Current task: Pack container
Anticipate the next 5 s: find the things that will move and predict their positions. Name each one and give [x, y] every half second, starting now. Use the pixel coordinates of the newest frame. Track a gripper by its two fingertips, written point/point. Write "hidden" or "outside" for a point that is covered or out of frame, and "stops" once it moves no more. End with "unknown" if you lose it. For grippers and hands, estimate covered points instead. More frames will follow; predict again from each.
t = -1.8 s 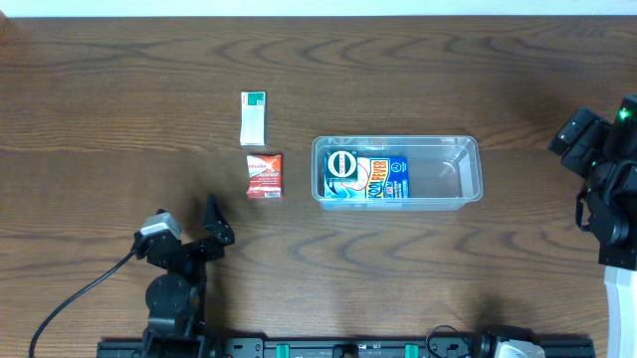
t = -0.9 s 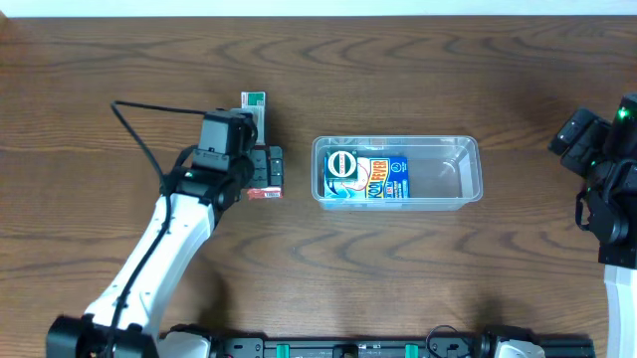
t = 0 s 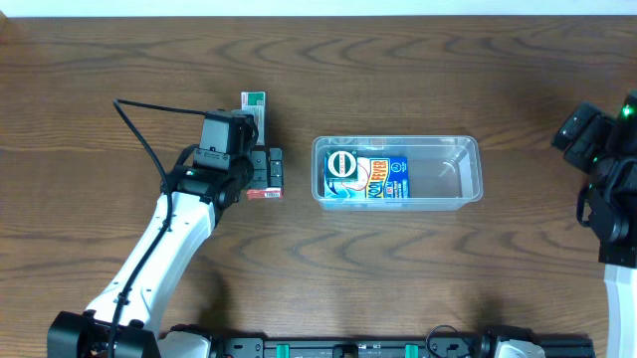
dark bottle with white cap: hidden [607, 187] [607, 187] [606, 187] [605, 187] [604, 187] [595, 183] [538, 123] [468, 130] [452, 155] [456, 158]
robot's left gripper: [232, 159]/[278, 161] [232, 163]/[278, 164] [232, 173]/[278, 174] stops
robot's right gripper: [585, 114]/outside [623, 145]/outside [630, 146]/outside [628, 162]/outside [616, 168]/[630, 185] [619, 171]/[628, 182] [612, 171]/[622, 181] [555, 94]/[570, 100] [462, 107]/[478, 106] [449, 138]/[463, 134] [445, 152]/[458, 146]

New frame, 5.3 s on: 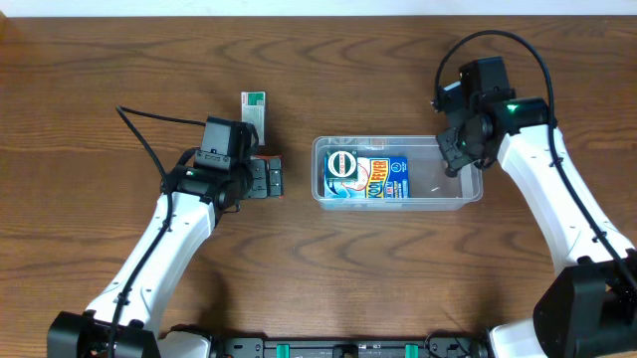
robot's left gripper: [232, 175]/[278, 174] [232, 175]/[278, 174] [232, 175]/[278, 174] [232, 175]/[278, 174] [232, 175]/[278, 174] [233, 168]/[279, 167] [234, 164]/[280, 163] [231, 169]/[275, 163] [242, 171]/[286, 169] [240, 175]/[283, 173] [245, 176]/[275, 175]
robot's right gripper: [452, 149]/[465, 143] [454, 149]/[467, 143] [452, 154]/[465, 148] [453, 159]/[479, 148] [454, 123]/[489, 113] [518, 99]/[575, 104] stops

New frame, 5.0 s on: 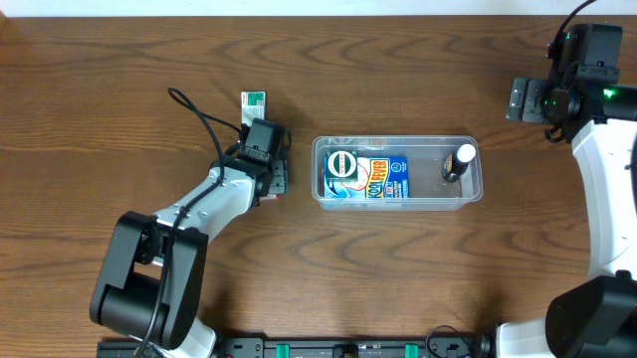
red Panadol packet: [262, 177] [253, 177] hidden hidden hidden hidden hidden [438, 169] stops
robot's left gripper: [245, 176]/[275, 175] [234, 174]/[265, 172] [257, 123]/[293, 122] [379, 138]/[413, 144] [414, 148]/[444, 155] [418, 158]/[446, 164] [423, 168]/[452, 174] [422, 162]/[452, 164] [422, 162]/[452, 163] [423, 165]/[453, 166] [424, 166]/[450, 169]

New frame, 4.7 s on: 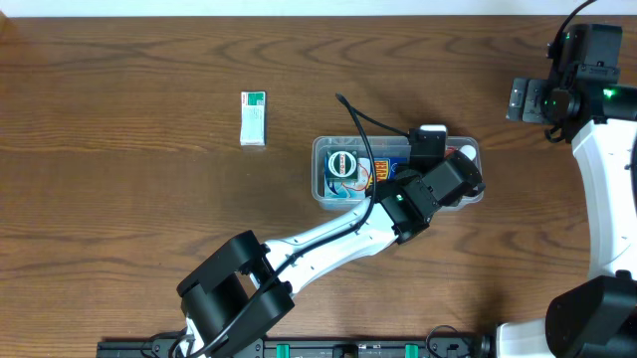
red Panadol packet: [439, 169] [438, 171] hidden hidden [429, 179] stops
white and green box: [253, 118] [253, 118] [253, 118] [253, 118] [253, 118] [253, 118] [253, 118] [253, 118] [253, 118] [253, 118] [267, 123]
robot's left gripper: [422, 166]/[453, 168] [424, 166]/[450, 169] [421, 165]/[454, 169] [406, 159]/[438, 166] [310, 116]/[347, 124] [209, 91]/[258, 85] [223, 105]/[268, 103] [233, 119]/[271, 118] [237, 114]/[267, 114] [240, 120]/[266, 120] [243, 120]/[261, 120]

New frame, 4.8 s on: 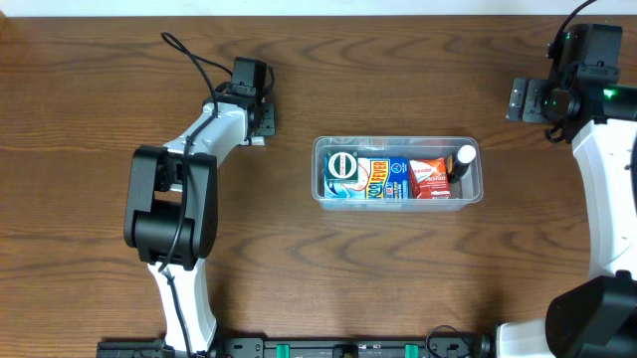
white and green box: [253, 118] [289, 129] [324, 140] [360, 151] [393, 170] [400, 177] [397, 182] [391, 192] stops
robot's left gripper: [242, 120]/[262, 120] [234, 114]/[254, 115] [252, 79]/[275, 88] [346, 140]/[356, 163] [389, 160]/[394, 184] [392, 163]/[397, 186] [392, 168]/[396, 190] [390, 161]/[397, 198] [391, 167]/[395, 188] [277, 87]/[310, 110] [150, 166]/[224, 186]

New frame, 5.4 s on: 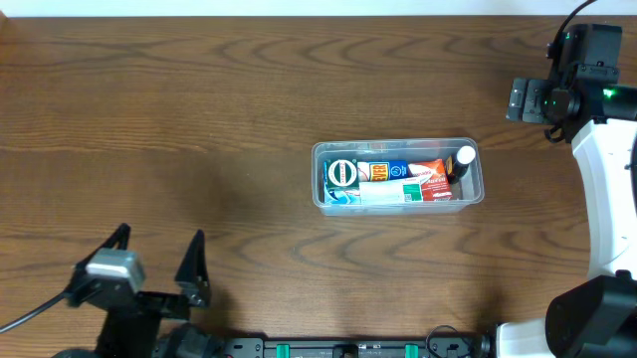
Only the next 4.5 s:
robot's left gripper: [128, 222]/[199, 230] [143, 227]/[210, 233] stops
robot's right gripper: [520, 99]/[578, 105] [520, 99]/[578, 105] [520, 100]/[578, 106] [550, 113]/[632, 120] [546, 263]/[627, 262] [490, 192]/[554, 188] [467, 194]/[524, 188] [454, 203]/[509, 193] [451, 207]/[505, 196] [451, 207]/[505, 196]

